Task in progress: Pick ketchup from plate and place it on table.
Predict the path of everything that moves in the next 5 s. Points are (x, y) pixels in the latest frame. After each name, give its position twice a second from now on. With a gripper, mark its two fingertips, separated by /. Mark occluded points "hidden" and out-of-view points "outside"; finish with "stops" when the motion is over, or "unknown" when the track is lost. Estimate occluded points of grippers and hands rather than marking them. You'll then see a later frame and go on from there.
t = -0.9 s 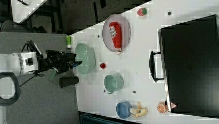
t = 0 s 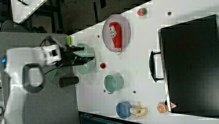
red ketchup bottle: (116, 36) (116, 36) (116, 36) (115, 35) (114, 34) (115, 32) (110, 33) (99, 36) (106, 49) (123, 68) (130, 70)
black two-finger gripper: (94, 58)/(84, 48) (107, 50)/(100, 45) (120, 42)/(114, 41) (121, 38)/(115, 39) (121, 36)/(115, 37) (122, 35)/(116, 36) (116, 37)/(110, 38) (105, 41)/(99, 41) (110, 54)/(105, 54) (126, 73)/(120, 72) (131, 72)/(126, 71)

